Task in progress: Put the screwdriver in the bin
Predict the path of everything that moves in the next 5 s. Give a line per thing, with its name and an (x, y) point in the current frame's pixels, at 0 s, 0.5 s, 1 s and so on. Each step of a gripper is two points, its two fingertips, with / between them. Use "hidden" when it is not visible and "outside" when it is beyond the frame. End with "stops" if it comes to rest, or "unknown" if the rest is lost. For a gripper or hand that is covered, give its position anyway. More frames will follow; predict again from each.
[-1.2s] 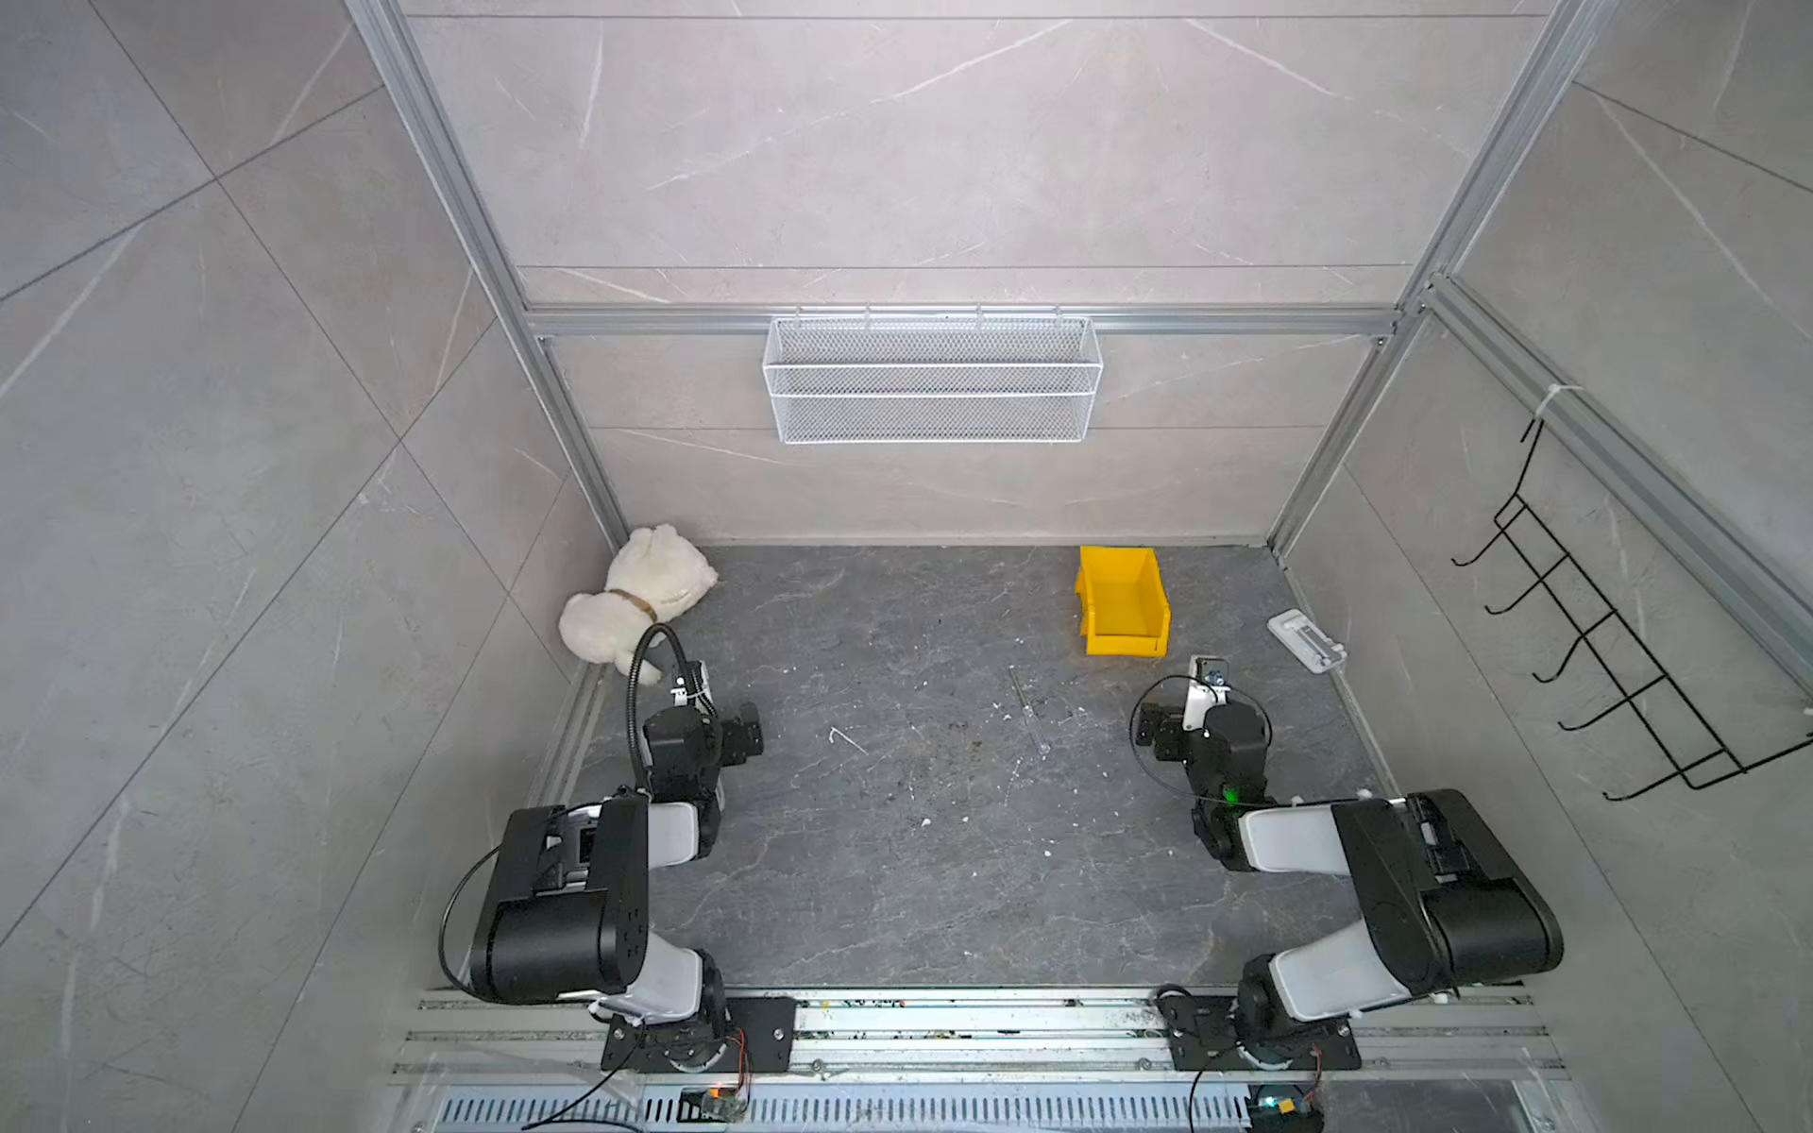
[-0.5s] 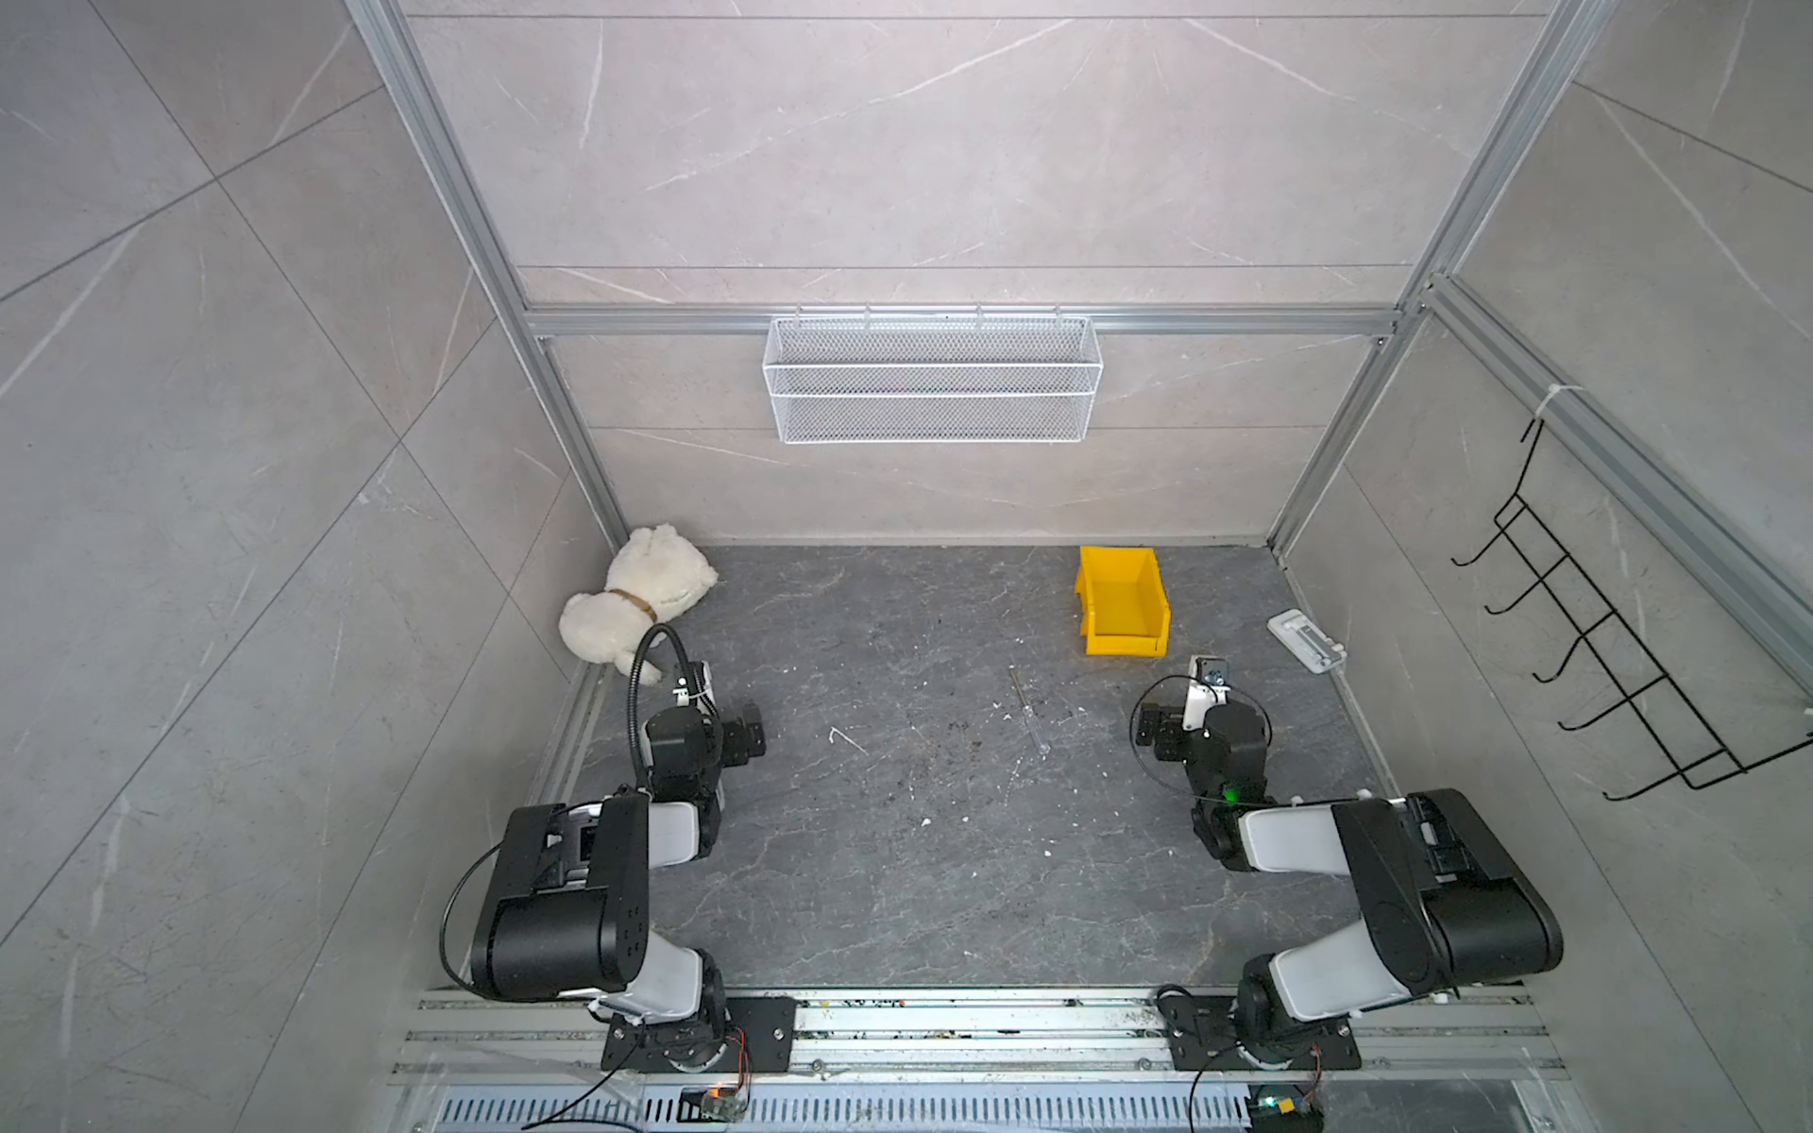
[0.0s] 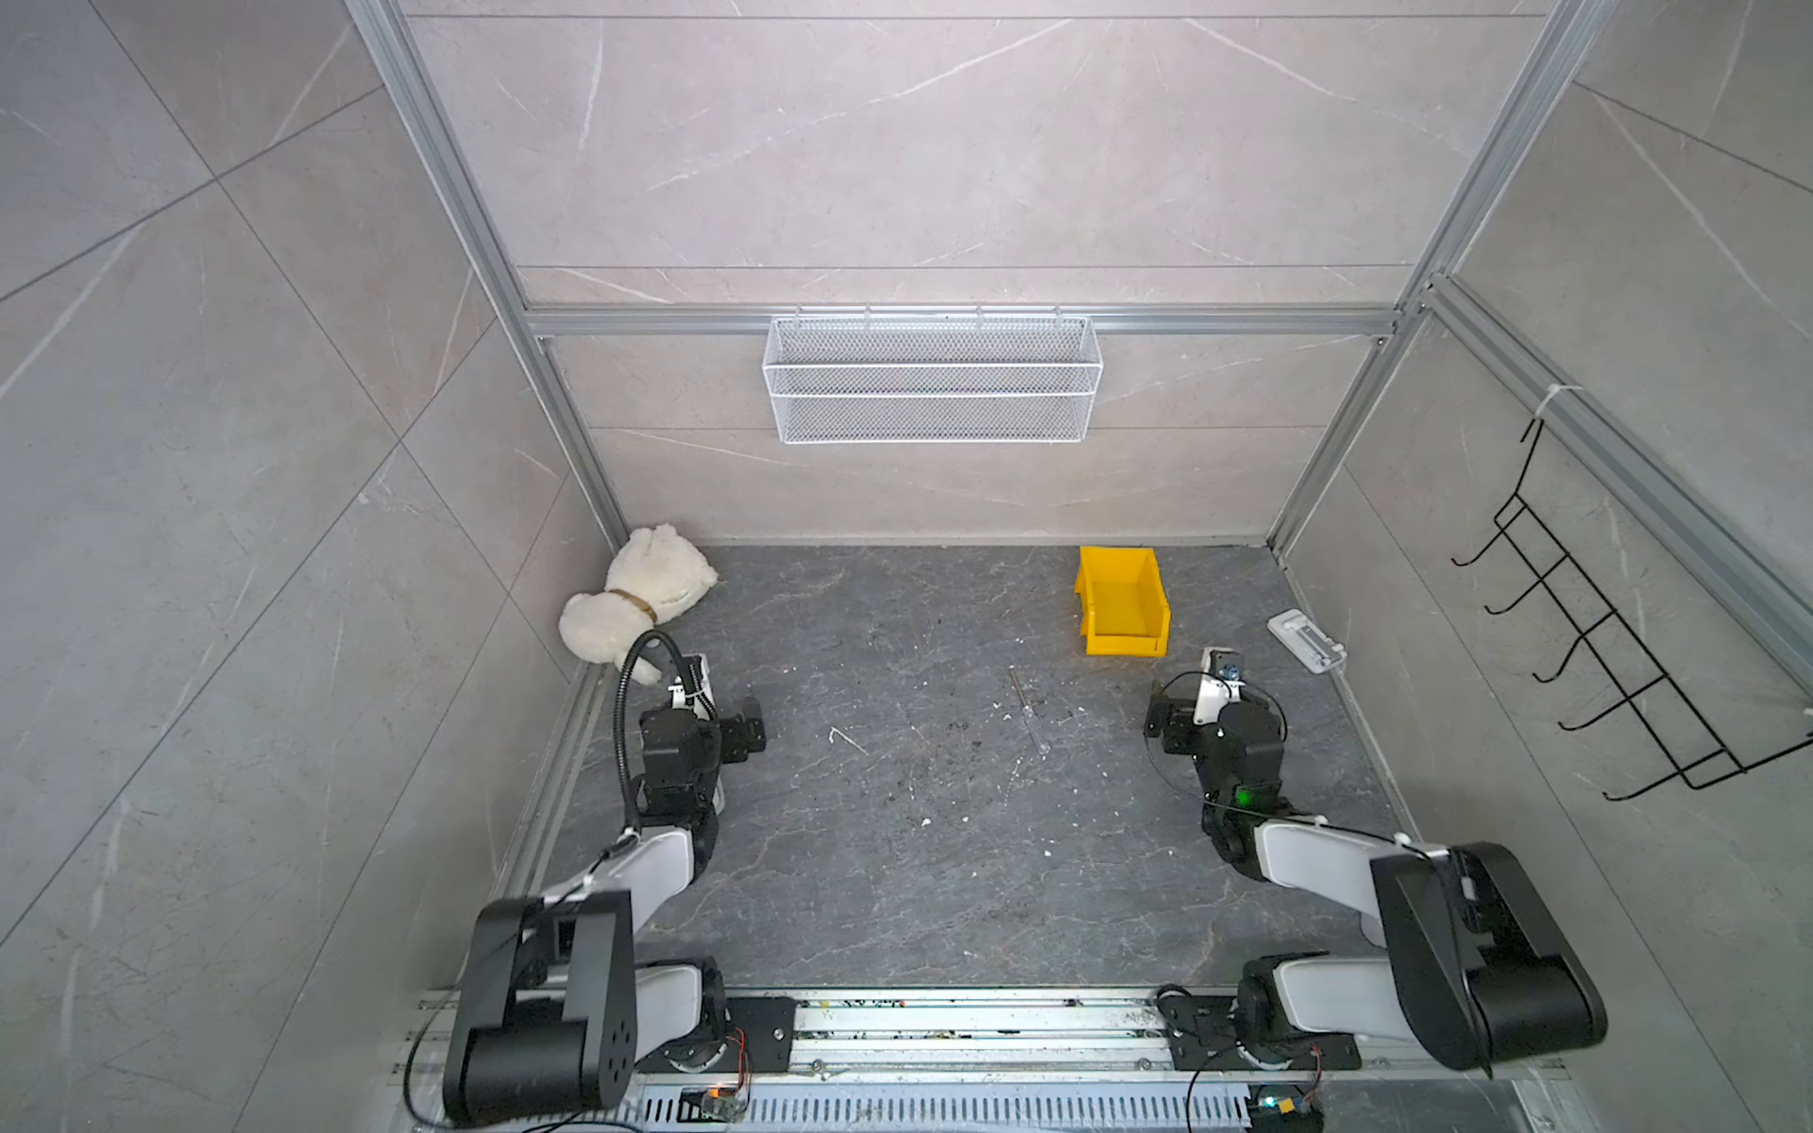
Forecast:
left gripper: (756, 697)/(748, 697) (799, 660)/(790, 665) (881, 735)/(864, 736) (889, 773)/(863, 768) (887, 782)/(861, 776) (887, 782)/(861, 776) (896, 781)/(870, 777) (932, 762)/(909, 765) (975, 747)/(954, 750) (1011, 732)/(991, 735) (1028, 717)/(1009, 719)
right gripper: (1153, 688)/(1164, 691) (1133, 633)/(1144, 635) (1034, 693)/(1043, 680) (1014, 744)/(1020, 711) (1008, 741)/(1021, 712) (1015, 734)/(1025, 715) (1018, 722)/(1027, 711) (1026, 694)/(1034, 685) (1071, 642)/(1078, 633) (1104, 603)/(1110, 594) (1099, 601)/(1108, 592)

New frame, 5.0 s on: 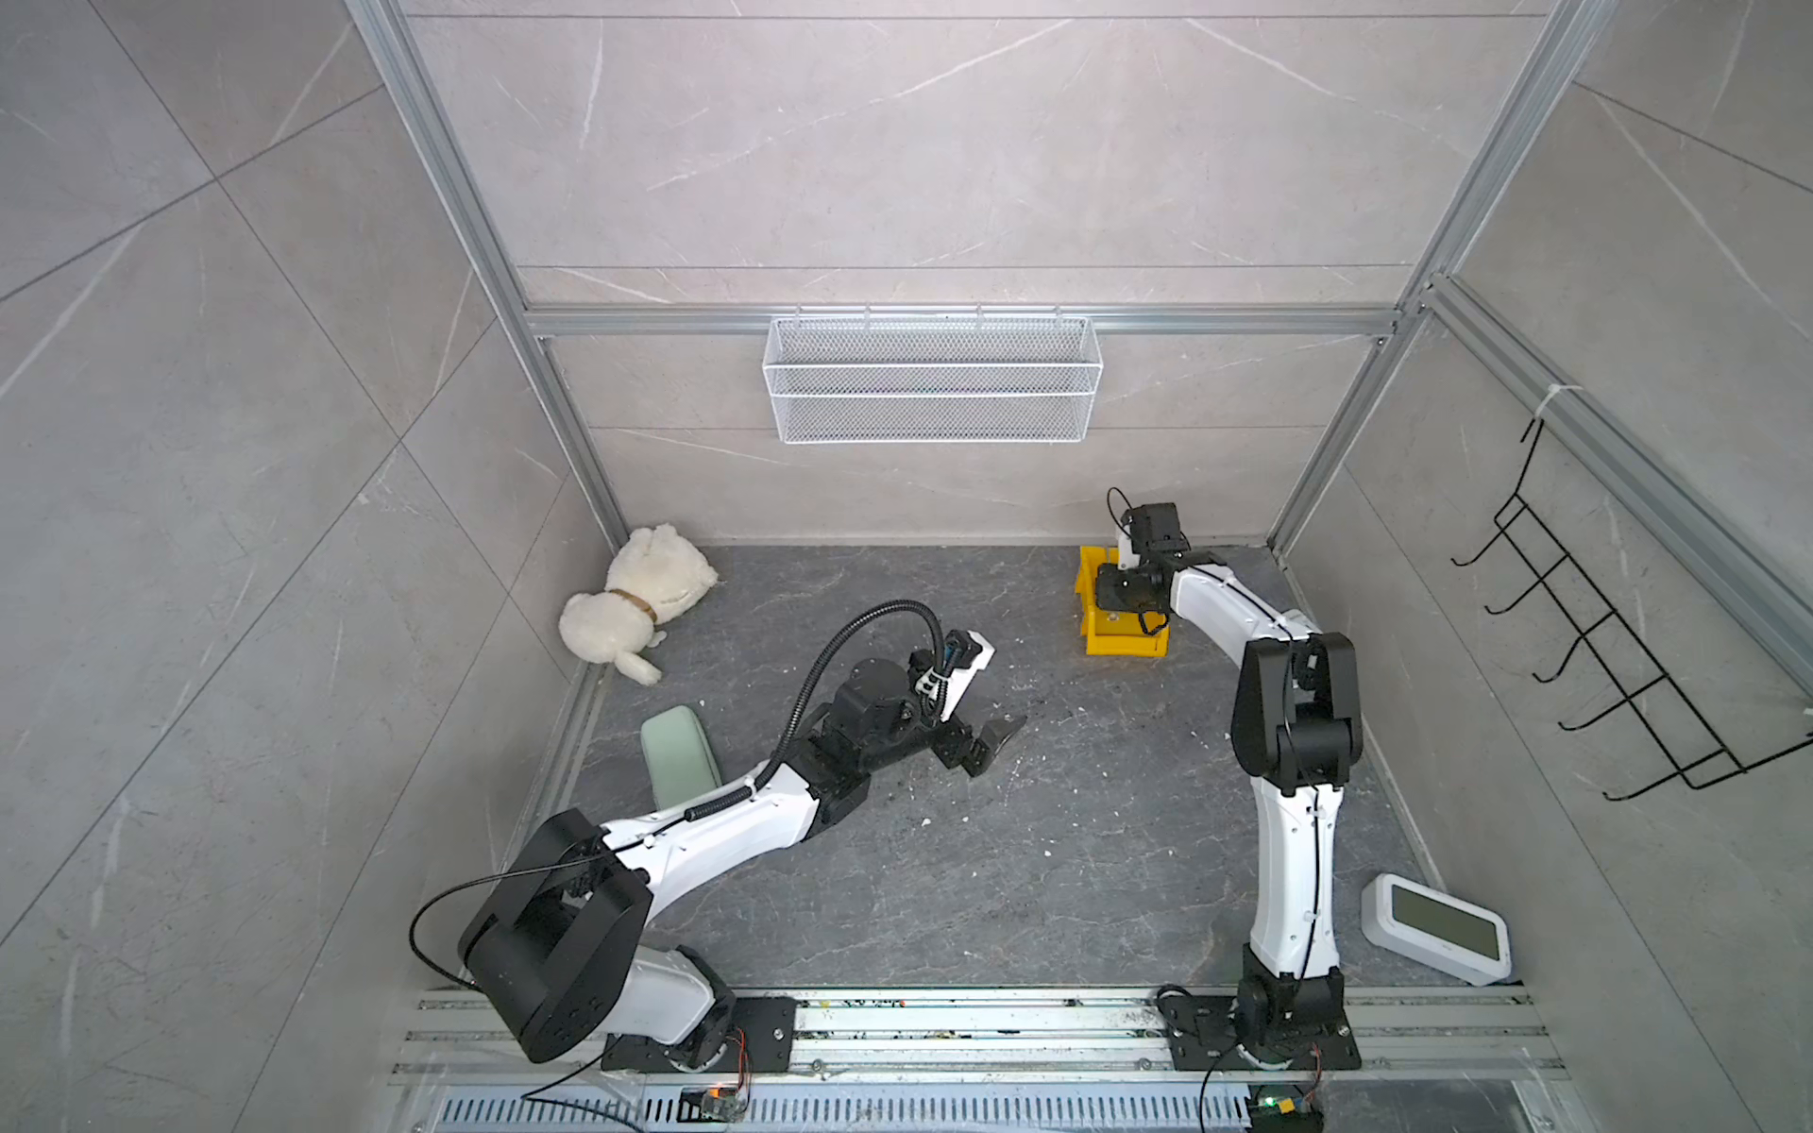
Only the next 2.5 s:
left gripper: (1028, 717)/(1009, 719) (1024, 712)/(1006, 715) (977, 697)/(962, 702) (866, 687)/(854, 693) (786, 696)/(775, 698) (765, 694)/(756, 694)
right gripper: (1099, 600)/(1108, 592) (1099, 602)/(1108, 585) (1107, 600)/(1117, 585) (1130, 639)/(1142, 631) (1144, 702)/(1156, 702) (1139, 711)/(1150, 711)

